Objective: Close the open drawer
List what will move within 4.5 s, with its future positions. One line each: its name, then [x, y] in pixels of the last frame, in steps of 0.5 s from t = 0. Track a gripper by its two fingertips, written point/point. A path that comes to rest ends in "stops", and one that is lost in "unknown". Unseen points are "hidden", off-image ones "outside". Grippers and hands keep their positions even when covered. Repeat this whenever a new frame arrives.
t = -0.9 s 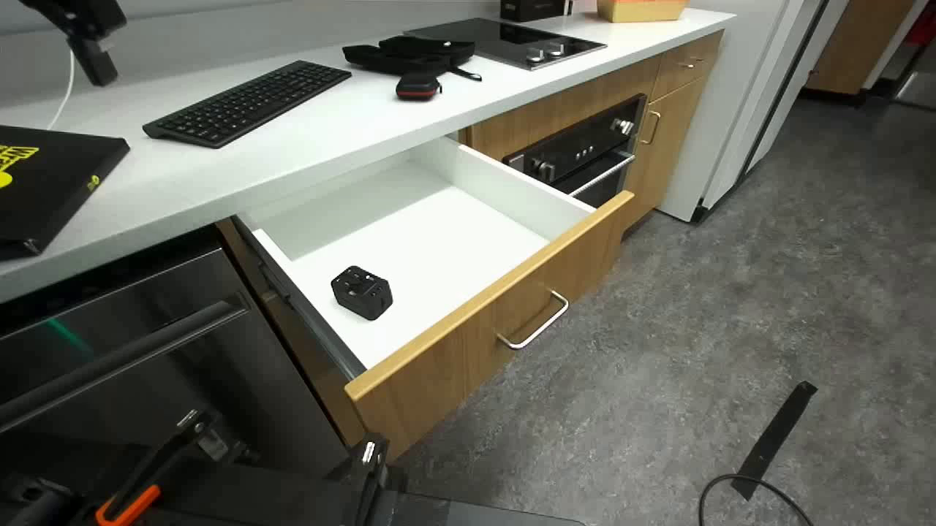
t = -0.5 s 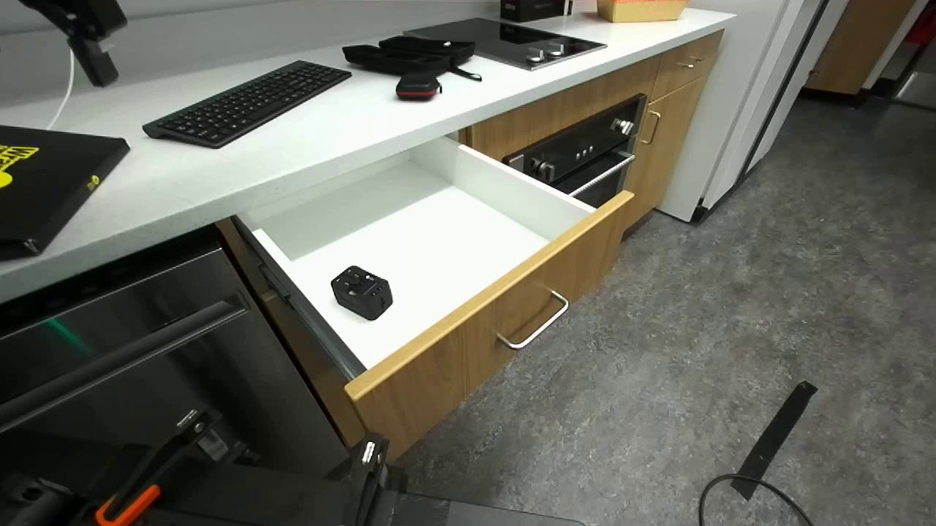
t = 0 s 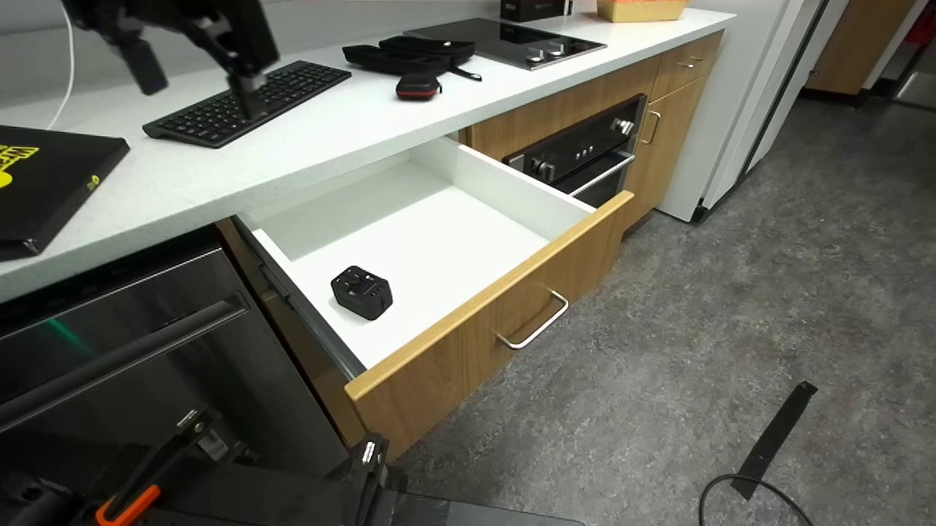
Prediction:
wooden drawer with metal handle: [445, 283] [445, 283] [445, 283] [445, 283] [445, 283] [441, 281] [413, 264] [372, 238] [359, 231] [346, 223]
black travel adapter: [361, 292] [361, 292] [361, 292] [361, 292] [361, 292] [360, 291] [339, 270] [309, 241] hidden hidden
robot gripper: [155, 92]/[254, 117] [336, 141]/[423, 184] [431, 182]/[515, 227] [521, 223]/[601, 268] [610, 263]/[687, 310] [601, 302]/[654, 347] [550, 281]/[589, 321] [478, 249]/[516, 282] [454, 239]/[491, 268] [430, 229]/[467, 254]

